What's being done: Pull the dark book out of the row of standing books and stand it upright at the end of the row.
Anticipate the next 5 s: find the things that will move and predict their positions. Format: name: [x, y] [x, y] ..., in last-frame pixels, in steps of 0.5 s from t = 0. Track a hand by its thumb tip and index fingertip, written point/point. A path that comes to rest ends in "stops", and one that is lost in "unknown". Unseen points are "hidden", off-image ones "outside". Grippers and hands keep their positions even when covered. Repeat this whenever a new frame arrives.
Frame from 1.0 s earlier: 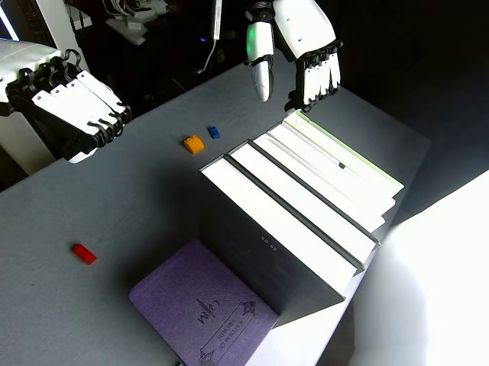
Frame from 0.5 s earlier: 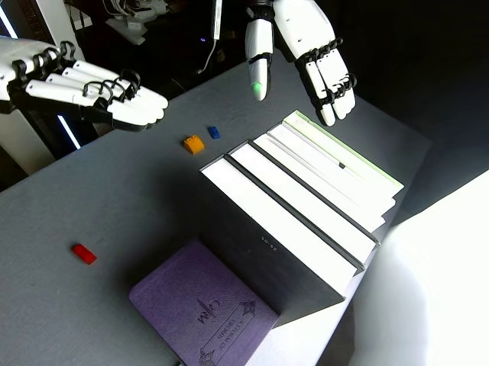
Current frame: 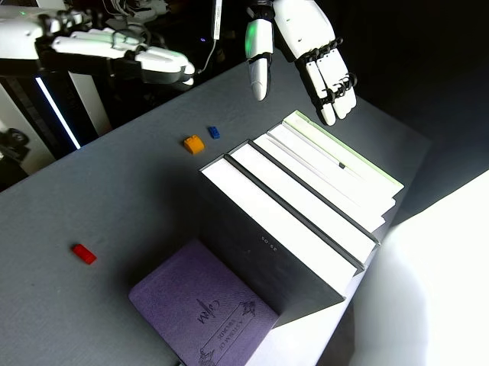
dark hardcover book: [281, 227] [281, 227] [281, 227] [282, 226] [272, 214] [254, 193] [233, 183] [219, 190] [221, 201] [218, 207] [216, 208]
left robot hand: [126, 72]/[189, 79] [159, 51]/[235, 83] [189, 68]/[262, 105] [199, 104]/[267, 131] [181, 108]/[247, 133] [144, 92]/[211, 119] [118, 101]/[183, 123] [102, 128]/[160, 151] [93, 146]/[151, 166] [84, 151]/[139, 174] [68, 153]/[121, 175]
right robot hand: [260, 98]/[330, 124] [260, 98]/[330, 124] [260, 98]/[330, 124] [260, 98]/[330, 124] [260, 98]/[330, 124] [260, 98]/[329, 124] [260, 98]/[329, 124] [261, 98]/[329, 124] [261, 98]/[329, 124] [261, 98]/[327, 125] [263, 99]/[316, 123]

